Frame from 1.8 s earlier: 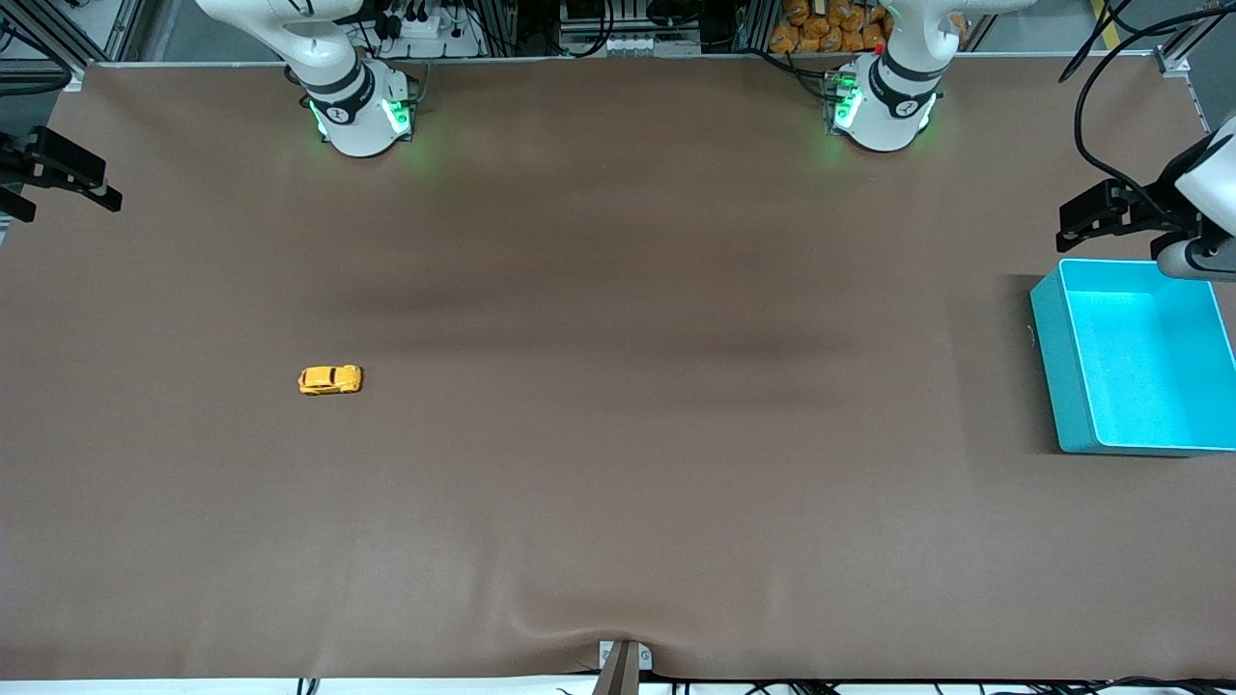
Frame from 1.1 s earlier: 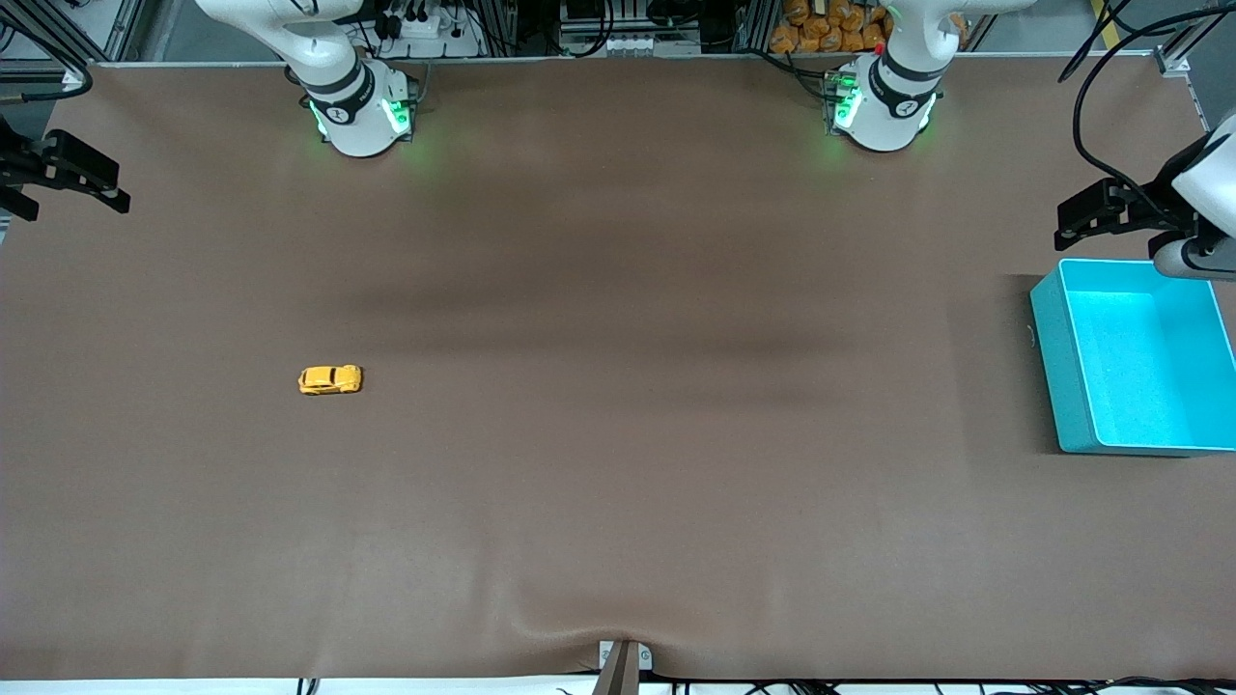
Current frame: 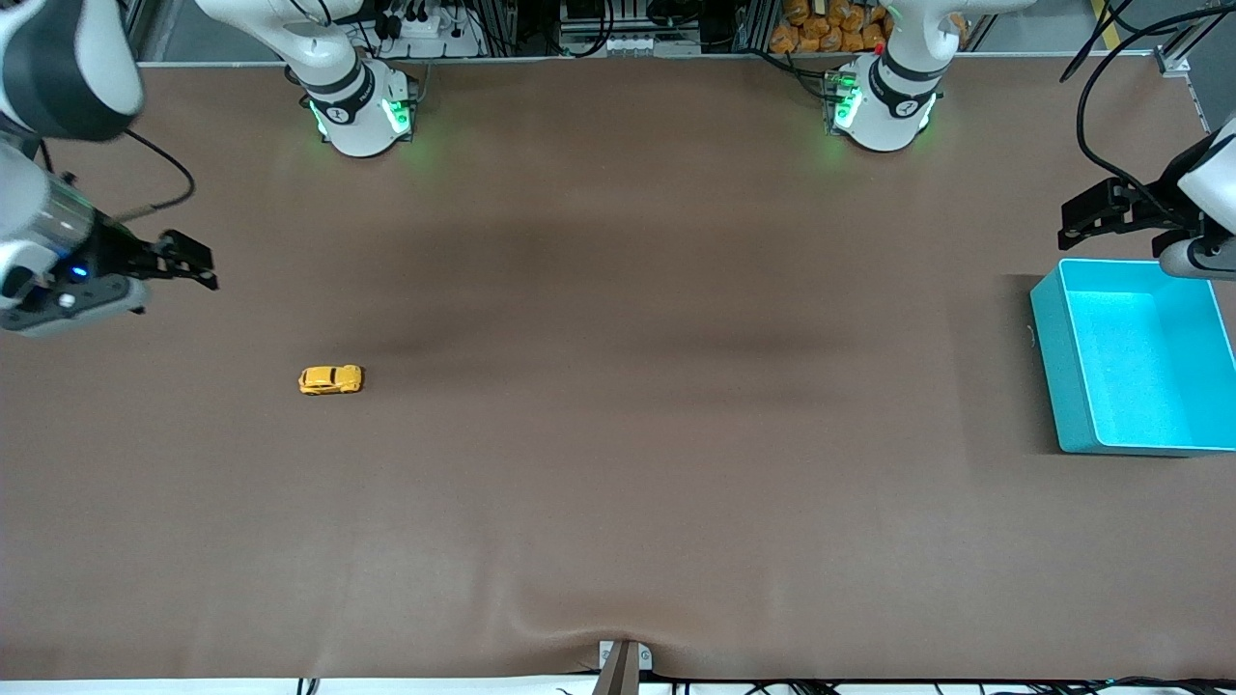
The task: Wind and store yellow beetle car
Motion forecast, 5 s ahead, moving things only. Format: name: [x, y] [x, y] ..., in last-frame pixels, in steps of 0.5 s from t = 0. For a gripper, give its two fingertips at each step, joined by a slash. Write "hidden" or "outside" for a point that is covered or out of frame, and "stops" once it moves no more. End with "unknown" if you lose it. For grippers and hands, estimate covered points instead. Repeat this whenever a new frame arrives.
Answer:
robot's right gripper: [146, 307]/[214, 285] [208, 335]/[263, 299] [273, 376]/[296, 323] [319, 394]/[326, 343] [325, 391]/[329, 342] [316, 395]/[322, 347] [320, 397]/[325, 354] [323, 394]/[327, 359] [325, 389]/[328, 366] [324, 389]/[326, 367] [306, 391]/[308, 369]

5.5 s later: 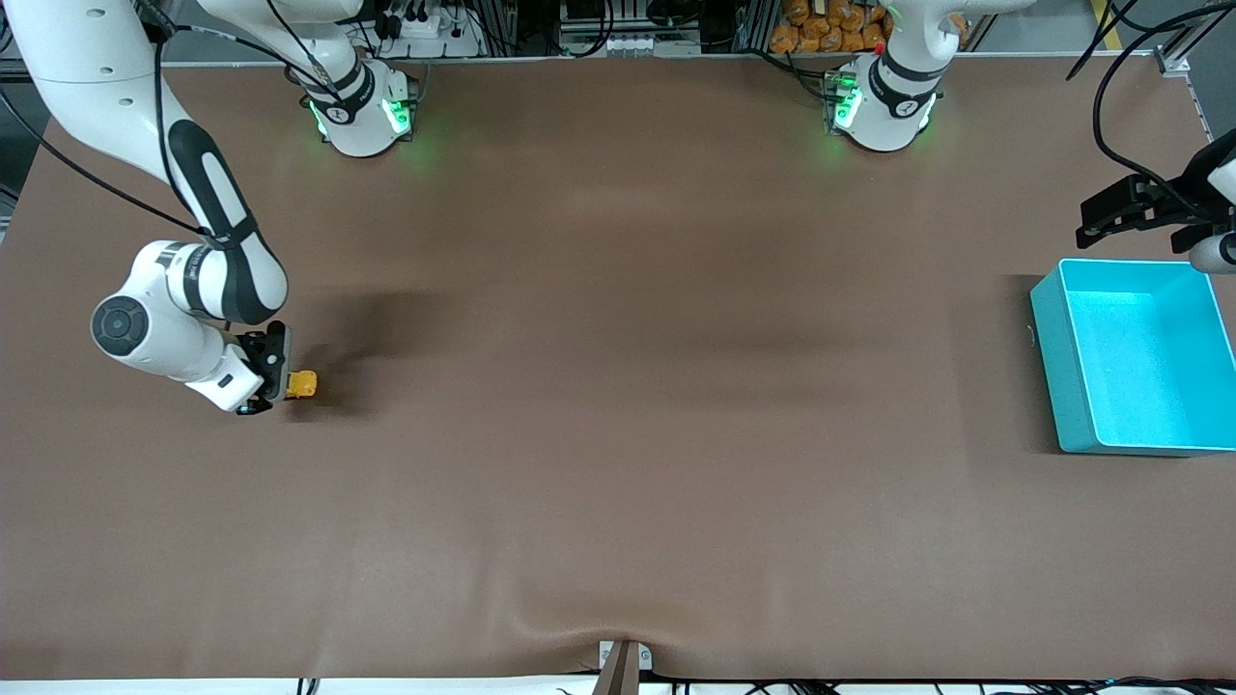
yellow beetle toy car: [286, 384] [267, 386] [248, 387] [228, 388] [209, 388] [196, 389] [187, 390] [180, 390] [177, 390] [202, 390] [356, 388]
robot's right gripper: [280, 395]/[282, 372] [258, 397]/[261, 374] [239, 398]/[242, 376] [220, 399]/[223, 377] [199, 399]/[204, 377] [182, 399]/[187, 377] [174, 399]/[180, 377] [169, 399]/[174, 377] [163, 399]/[169, 377] [160, 405]/[169, 375] [143, 418]/[155, 369]

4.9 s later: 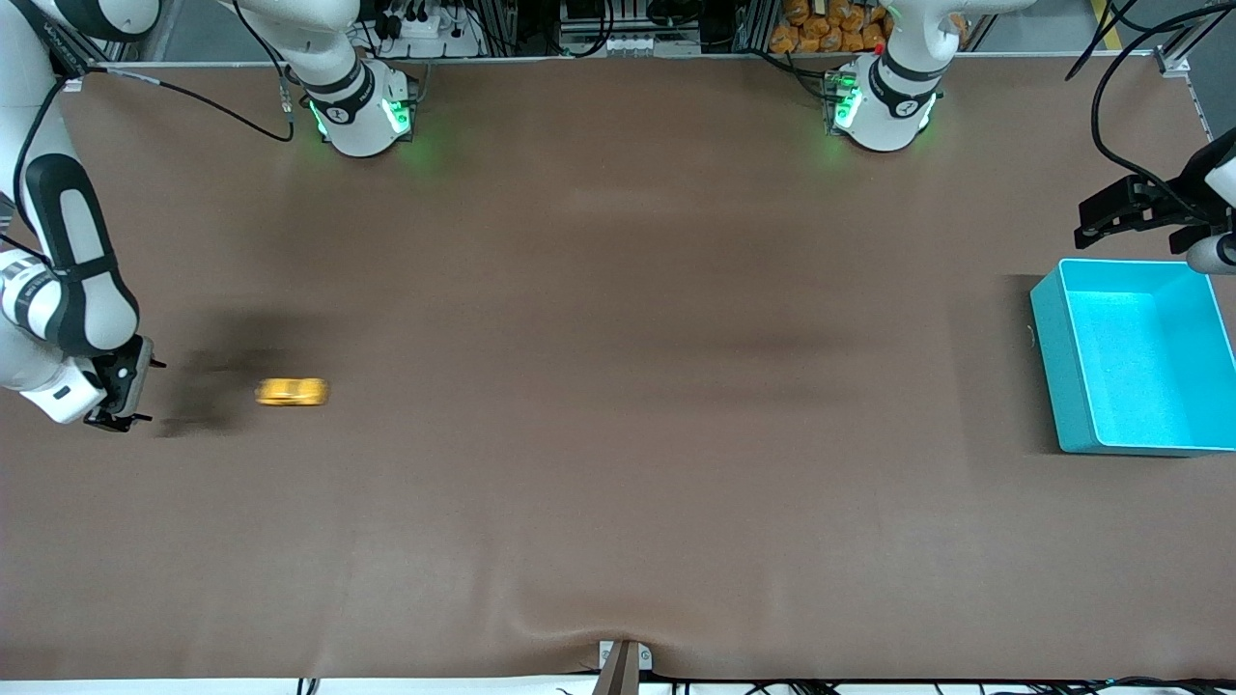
yellow beetle toy car: [292, 392] [630, 371] [968, 351] [997, 342] stops
robot's left gripper: [1082, 240]/[1169, 244] [1082, 240]/[1169, 244] [1082, 240]/[1169, 244] [1082, 240]/[1169, 244] [1077, 243]/[1162, 246] [1033, 305]/[1098, 278] [994, 354]/[1035, 313] [1021, 361]/[1043, 316] [1013, 372]/[1022, 324] [994, 368]/[1000, 321] [1004, 363]/[1008, 316]
robot's right gripper: [146, 416]/[158, 368] [141, 421]/[154, 372] [144, 424]/[157, 374] [122, 433]/[139, 380] [70, 441]/[112, 383] [51, 410]/[116, 354] [51, 302]/[133, 276] [56, 240]/[134, 229] [59, 235]/[135, 228] [79, 229]/[157, 219] [83, 234]/[159, 222]

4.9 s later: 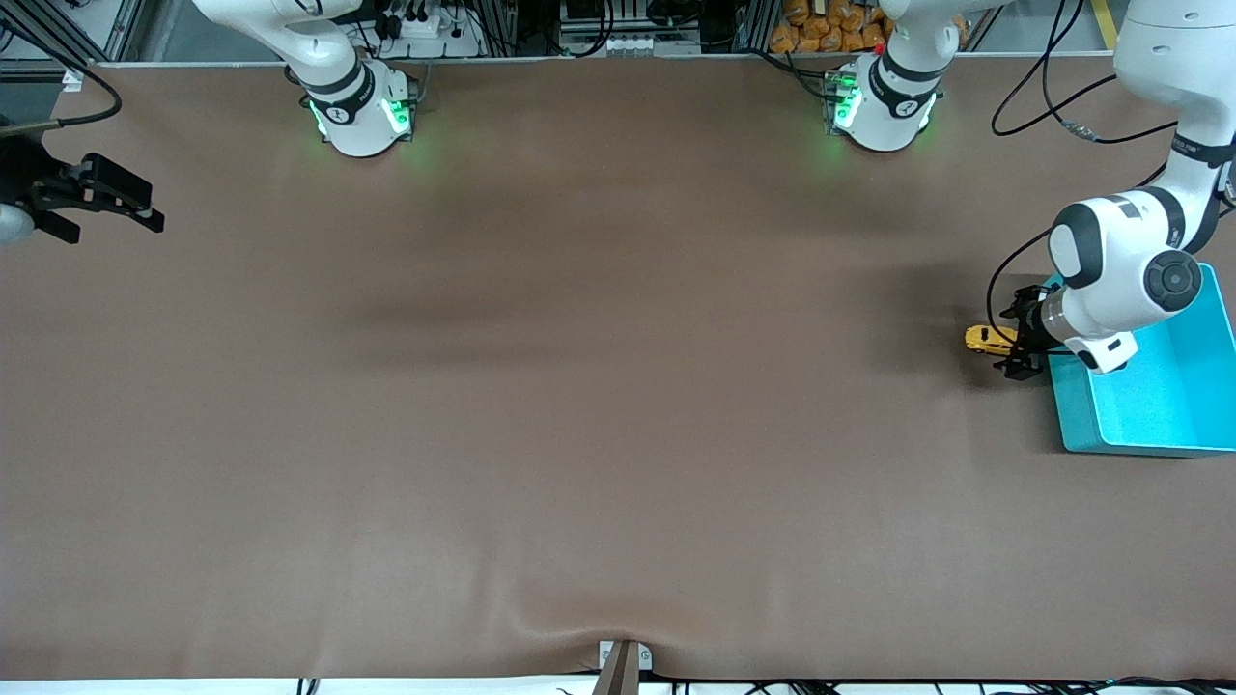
yellow beetle toy car: [997, 342] [997, 342] [998, 341] [993, 354] [1037, 338] [1149, 315] [1152, 336] [1138, 347] [1127, 355] stops
robot's left gripper: [1001, 364]/[1005, 317] [998, 359]/[1002, 313] [997, 350]/[998, 328] [994, 364]/[997, 342] [1028, 347]/[1041, 325] [1143, 313]/[1169, 301] [1135, 337]/[1161, 330] [1120, 346]/[1147, 344] [1111, 354]/[1139, 351] [1119, 363]/[1173, 358] [1174, 366]/outside

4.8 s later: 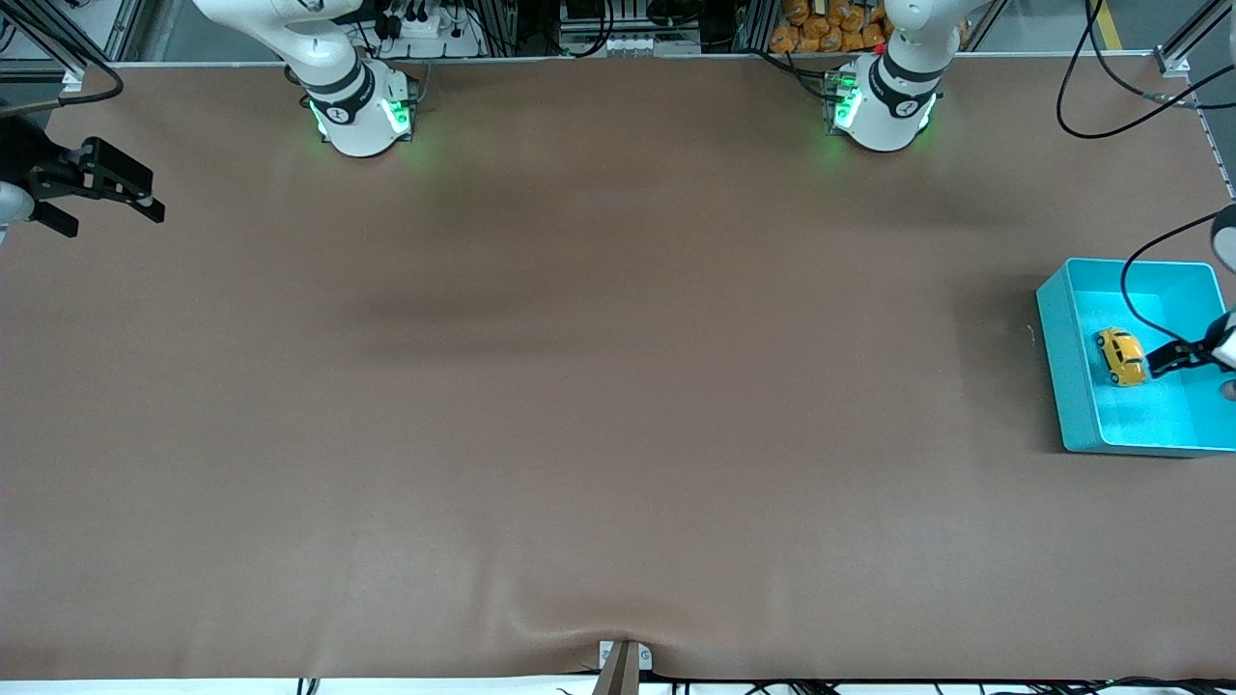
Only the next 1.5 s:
robot's left gripper: [1156, 373]/[1219, 367] [1203, 349]/outside [1205, 267]/outside [1108, 247]/[1203, 253]

